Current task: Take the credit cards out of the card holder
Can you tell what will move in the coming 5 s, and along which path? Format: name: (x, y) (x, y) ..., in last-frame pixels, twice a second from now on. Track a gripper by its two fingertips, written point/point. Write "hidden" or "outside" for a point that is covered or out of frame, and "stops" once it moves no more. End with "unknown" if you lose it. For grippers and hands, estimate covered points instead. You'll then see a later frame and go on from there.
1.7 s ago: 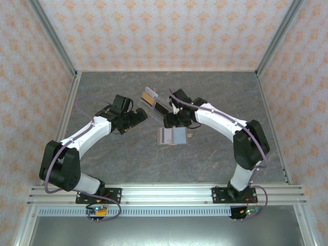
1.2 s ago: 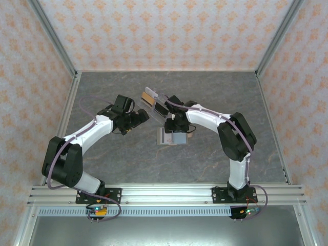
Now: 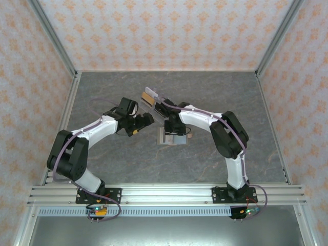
open card holder wallet: (172, 136) (172, 136) (172, 136) (172, 136) (172, 136) (172, 136) (171, 136) (165, 137) stops
gold credit card with black stripe: (165, 136) (165, 136) (165, 136) (165, 136) (165, 136) (165, 136) (164, 136) (158, 137) stops
robot's left gripper: (139, 130)/(152, 123) (154, 131)/(158, 129) (160, 134)/(162, 133) (161, 135)/(162, 134) (160, 135)/(162, 134) (161, 135)/(163, 134) (164, 134)/(165, 134) (157, 134)/(160, 133) (168, 131)/(176, 127) (157, 132)/(164, 127) (159, 131)/(163, 128)
robot's right gripper: (170, 134)/(176, 134) (171, 134)/(176, 134) (172, 132)/(177, 133) (172, 135)/(175, 135) (173, 135)/(176, 135) (173, 136)/(176, 136) (173, 135)/(176, 136) (174, 126)/(182, 127) (182, 121)/(190, 123) (175, 121)/(182, 123) (172, 131)/(177, 131)

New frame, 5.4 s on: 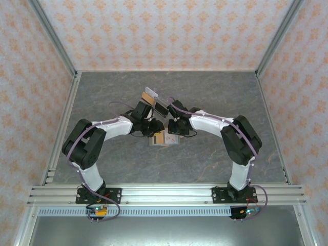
pale pink credit card: (170, 136) (170, 136) (169, 136) (169, 136) (166, 136) (163, 135) (160, 135) (151, 117) (150, 106) (151, 106) (154, 98)
robot's left gripper: (160, 132)/(164, 130) (161, 134)/(164, 132) (162, 134)/(164, 133) (164, 133)/(165, 132) (164, 133)/(165, 132) (162, 133)/(163, 132) (156, 130)/(156, 130) (146, 116)/(146, 116) (144, 103)/(144, 103) (143, 103)/(143, 102) (122, 121)/(132, 109)
robot's right gripper: (171, 131)/(176, 132) (172, 132)/(176, 133) (172, 133)/(175, 133) (172, 133)/(175, 133) (172, 133)/(174, 133) (173, 133)/(175, 133) (171, 132)/(174, 133) (160, 116)/(169, 121) (153, 103)/(156, 110) (154, 104)/(154, 104) (160, 102)/(160, 102)

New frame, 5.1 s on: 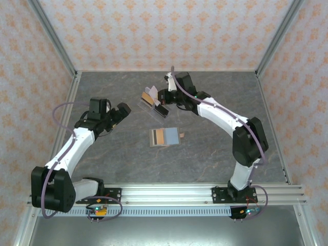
pale pink credit card: (154, 95) (149, 91) (150, 91) (151, 92) stops
robot's left gripper: (116, 121)/(128, 110) (110, 128)/(125, 118) (112, 129)/(127, 119) (113, 130)/(127, 119) (114, 130)/(128, 120) (115, 130)/(129, 120) (120, 131)/(133, 121) (131, 132)/(144, 124) (147, 131)/(153, 127) (152, 133)/(154, 132) (153, 133)/(153, 133)
robot's right gripper: (158, 96)/(158, 96) (151, 93)/(151, 93) (151, 92)/(151, 92) (152, 92)/(152, 92) (150, 91)/(154, 88) (155, 92)/(164, 89) (166, 127)/(174, 128) (161, 128)/(164, 129) (163, 131)/(165, 132) stops

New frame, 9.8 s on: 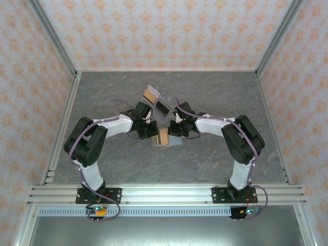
gold credit card with black stripe: (162, 137) (163, 137) (164, 136) (165, 136) (166, 136) (167, 135) (168, 135) (171, 134) (171, 131) (167, 123) (162, 117)
robot's left gripper: (157, 135)/(158, 135) (158, 135)/(158, 135) (158, 135)/(158, 135) (156, 135)/(159, 133) (157, 134)/(159, 134) (159, 133)/(159, 133) (158, 134)/(158, 134) (158, 134)/(158, 134) (155, 132)/(161, 130) (152, 127)/(160, 119) (156, 117)/(161, 110)
robot's right gripper: (169, 133)/(169, 133) (167, 134)/(169, 134) (165, 134)/(168, 135) (168, 134)/(168, 134) (171, 133)/(171, 133) (170, 133)/(170, 133) (173, 132)/(173, 132) (176, 130)/(176, 130) (176, 128)/(176, 128) (169, 121)/(169, 121) (167, 113)/(167, 113)

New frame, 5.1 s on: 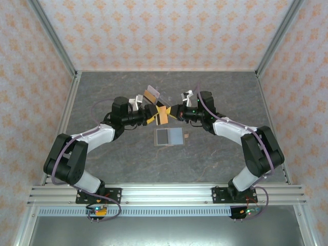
gold credit card with black stripe: (161, 116) (161, 112) (159, 107) (156, 103) (151, 96) (149, 93) (149, 95) stops
robot's left gripper: (156, 116)/(160, 111) (159, 109)/(159, 109) (155, 101)/(155, 101) (147, 109)/(152, 102) (123, 123)/(136, 112) (120, 128)/(132, 116) (119, 128)/(132, 117) (120, 128)/(133, 117) (120, 129)/(133, 118) (122, 130)/(134, 119) (123, 131)/(136, 120)
robot's right gripper: (167, 112)/(167, 112) (165, 109)/(167, 111) (162, 105)/(163, 108) (163, 108)/(163, 108) (153, 95)/(153, 95) (151, 93)/(151, 93) (152, 96)/(152, 96) (150, 97)/(154, 94) (153, 103)/(163, 100) (163, 126)/(173, 126) (166, 135)/(174, 134)

